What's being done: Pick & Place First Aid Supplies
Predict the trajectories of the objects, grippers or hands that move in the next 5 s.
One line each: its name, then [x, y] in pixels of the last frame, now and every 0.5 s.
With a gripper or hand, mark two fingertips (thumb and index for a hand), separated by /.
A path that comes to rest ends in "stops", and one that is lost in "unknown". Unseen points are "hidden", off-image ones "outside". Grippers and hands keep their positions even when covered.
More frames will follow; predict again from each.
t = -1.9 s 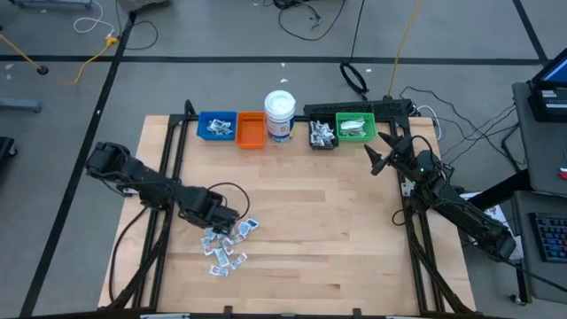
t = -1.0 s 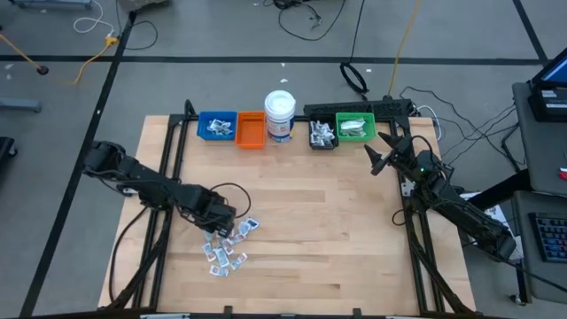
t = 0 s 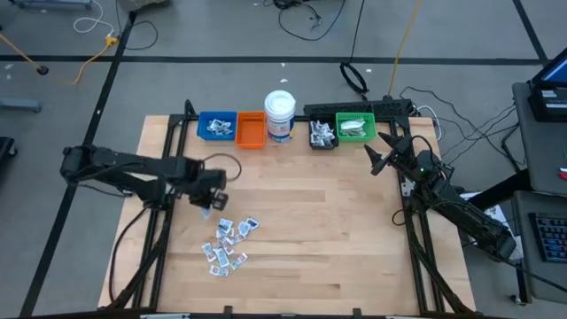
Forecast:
blue and white packet: [206, 211] [209, 169] [212, 127] stops
human hand: outside outside [170, 289]/[146, 264] [183, 269]/[159, 247] [183, 282]/[156, 262] [186, 299]/[161, 278] outside outside outside outside outside
robot's left gripper: [208, 207]/[208, 207] [209, 163]/[209, 163] [214, 126]/[214, 126] [217, 124]/[219, 125] [210, 122]/[221, 123] [218, 142]/[229, 144] [220, 189]/[232, 192] [219, 220]/[231, 224] [215, 224]/[225, 228] [221, 224]/[226, 226] [221, 222]/[222, 223]

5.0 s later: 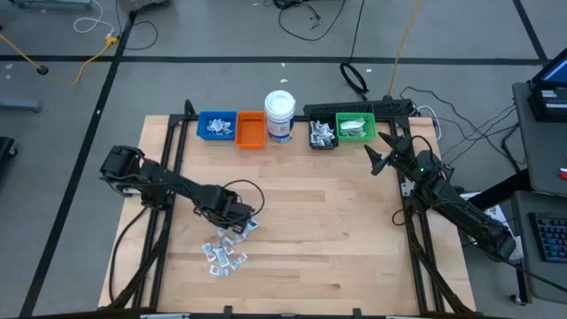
human hand: outside outside outside outside [183, 274]/[159, 253] [173, 277]/[142, 269] outside outside outside outside outside
robot's left gripper: [221, 222]/[222, 223] [226, 220]/[226, 220] [216, 185]/[217, 185] [205, 138]/[205, 138] [216, 124]/[216, 124] [210, 124]/[221, 126] [217, 140]/[229, 143] [226, 181]/[238, 186] [237, 214]/[249, 219] [234, 223]/[246, 229] [235, 222]/[245, 230]

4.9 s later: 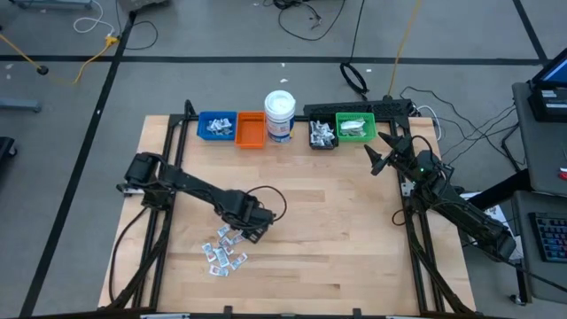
human hand: outside outside outside outside [155, 310]/[132, 290] [178, 282]/[158, 261] [183, 285]/[161, 269] outside outside outside outside
robot's left gripper: [235, 222]/[245, 230] [239, 225]/[242, 227] [238, 214]/[239, 215] [222, 174]/[222, 174] [202, 144]/[203, 144] [212, 128]/[213, 128] [202, 126]/[212, 130] [211, 143]/[225, 149] [221, 178]/[236, 184] [234, 201]/[249, 207] [242, 210]/[250, 223]

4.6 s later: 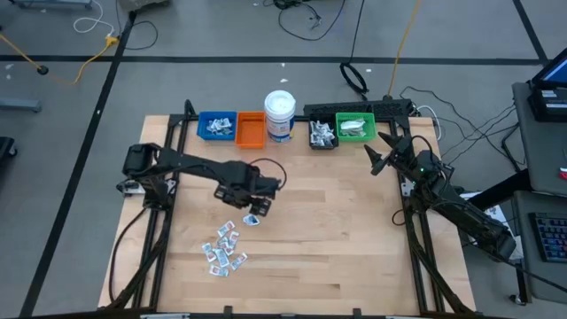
blue and white packet: [251, 220] hidden hidden hidden hidden [211, 128] [214, 126] [218, 125] hidden hidden hidden
human hand: outside outside outside outside outside [166, 296]/[139, 283] [172, 292]/[145, 280] [181, 288]/[152, 276] [181, 293]/[146, 279] outside outside
robot's left gripper: [235, 205]/[250, 211] [243, 211]/[248, 225] [249, 215]/[249, 224] [249, 210]/[249, 210] [236, 171]/[237, 171] [213, 130]/[213, 130] [217, 128]/[217, 129] [212, 125]/[223, 127] [207, 137]/[219, 140] [217, 173]/[227, 181] [228, 212]/[233, 225]

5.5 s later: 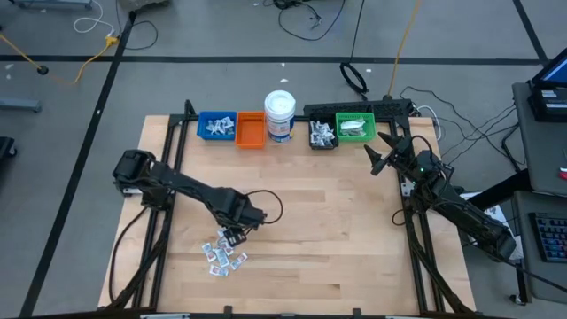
narrow white sachet: [225, 229] hidden hidden hidden hidden hidden hidden hidden hidden [246, 132] [246, 132]
robot's left gripper: [224, 217]/[229, 229] [223, 219]/[229, 231] [229, 225]/[229, 225] [236, 183]/[236, 183] [244, 132]/[245, 132] [250, 121]/[250, 121] [245, 118]/[253, 119] [238, 130]/[248, 129] [226, 158]/[237, 158] [229, 197]/[241, 201] [216, 233]/[227, 239]

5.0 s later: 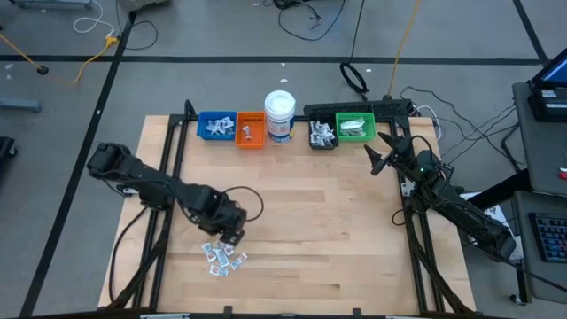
narrow white sachet: [224, 243] hidden hidden [221, 244] [220, 231] [218, 216] [217, 200] [230, 160] [242, 133] [247, 134] [248, 136]
human hand: outside outside outside outside outside outside outside outside [206, 296]/[185, 277] [208, 294]/[183, 279] [208, 300]/[181, 300]
robot's left gripper: [216, 233]/[227, 239] [205, 238]/[216, 244] [211, 239]/[222, 246] [215, 241]/[225, 246] [218, 243]/[219, 243] [210, 229]/[210, 229] [210, 196]/[210, 196] [227, 153]/[227, 153] [237, 131]/[238, 131] [237, 129]/[244, 131] [227, 135]/[238, 139]

